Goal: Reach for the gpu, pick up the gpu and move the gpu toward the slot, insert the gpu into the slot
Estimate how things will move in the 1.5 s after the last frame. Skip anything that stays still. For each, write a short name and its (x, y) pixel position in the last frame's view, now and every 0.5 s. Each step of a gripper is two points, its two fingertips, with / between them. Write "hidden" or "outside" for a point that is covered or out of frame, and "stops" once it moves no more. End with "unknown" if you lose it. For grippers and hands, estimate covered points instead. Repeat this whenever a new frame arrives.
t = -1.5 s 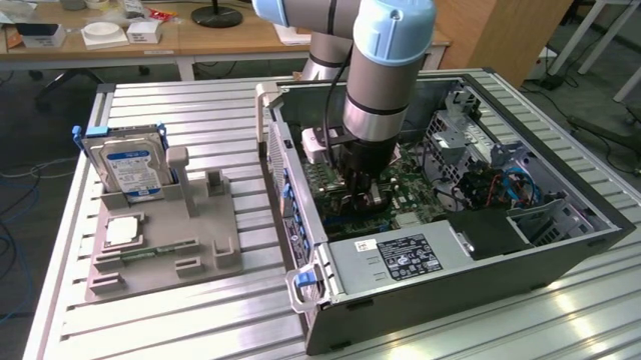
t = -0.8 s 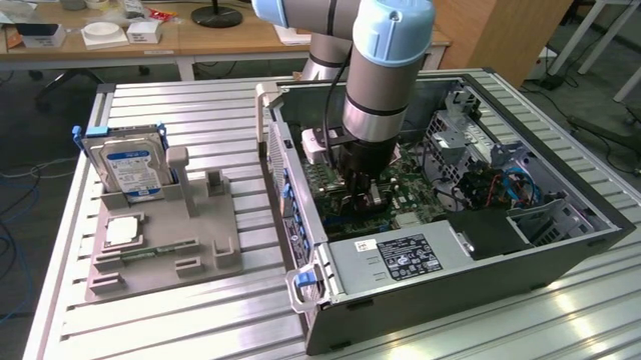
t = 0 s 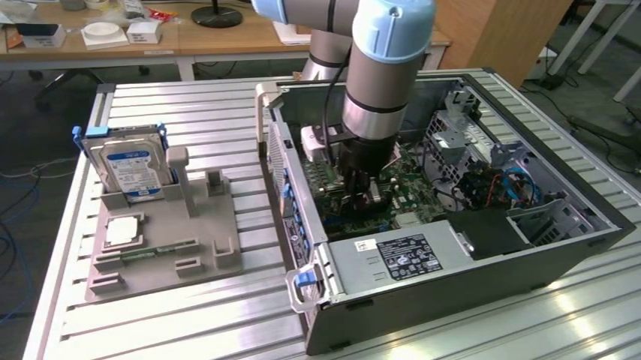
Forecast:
gripper: (350, 200)/(354, 211) (352, 193)/(357, 204) (354, 185)/(359, 197) (355, 182)/(360, 193)

